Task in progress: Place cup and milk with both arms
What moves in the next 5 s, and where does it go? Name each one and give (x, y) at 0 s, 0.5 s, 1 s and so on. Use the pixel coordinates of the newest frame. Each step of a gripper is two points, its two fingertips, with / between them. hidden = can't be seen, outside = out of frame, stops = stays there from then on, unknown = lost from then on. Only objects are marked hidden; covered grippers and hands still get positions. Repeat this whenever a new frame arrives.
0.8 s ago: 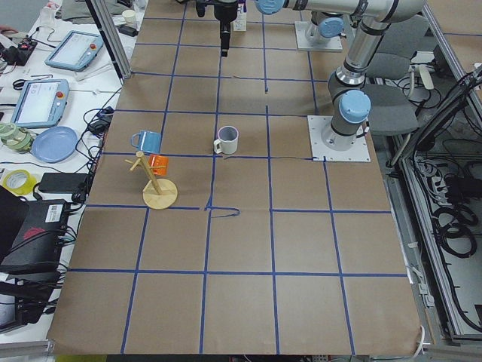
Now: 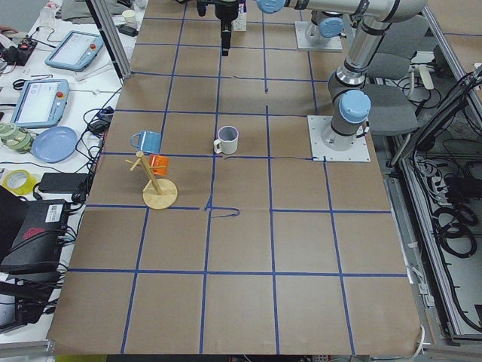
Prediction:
white mug: (227, 140) (227, 140) (227, 140) (227, 140) (227, 140) (227, 140) (227, 140) (227, 140) (225, 136) (224, 128) (228, 92)
left gripper: (225, 56)/(225, 52) (225, 56)/(225, 52) (225, 56)/(225, 52) (225, 59)/(225, 55) (225, 72)/(225, 68) (224, 92)/(224, 87) (224, 118)/(224, 112) (224, 144)/(224, 138) (224, 144)/(224, 139) (223, 134)/(223, 131) (228, 96)/(228, 93)

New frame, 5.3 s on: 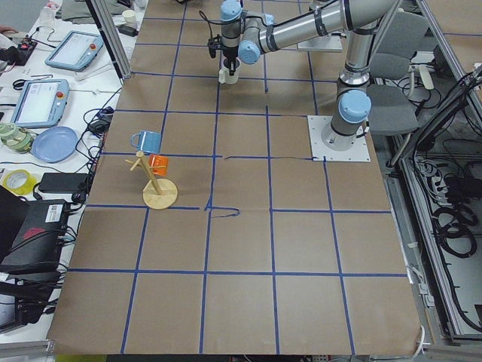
white mug: (230, 72) (236, 71) (242, 71) stops
blue and white milk carton: (240, 15) hidden hidden hidden hidden (244, 44) stops
left gripper: (231, 75)/(231, 72) (236, 74)/(236, 70) (241, 73)/(241, 68) (235, 69)/(236, 65) (226, 65)/(227, 60) (217, 60)/(218, 56) (216, 59)/(217, 55) (218, 60)/(218, 56) (220, 60)/(220, 57) stops
right gripper: outside outside (238, 18)/(238, 13) (239, 23)/(239, 17) (241, 29)/(241, 23) (243, 35)/(243, 29) outside outside outside outside outside

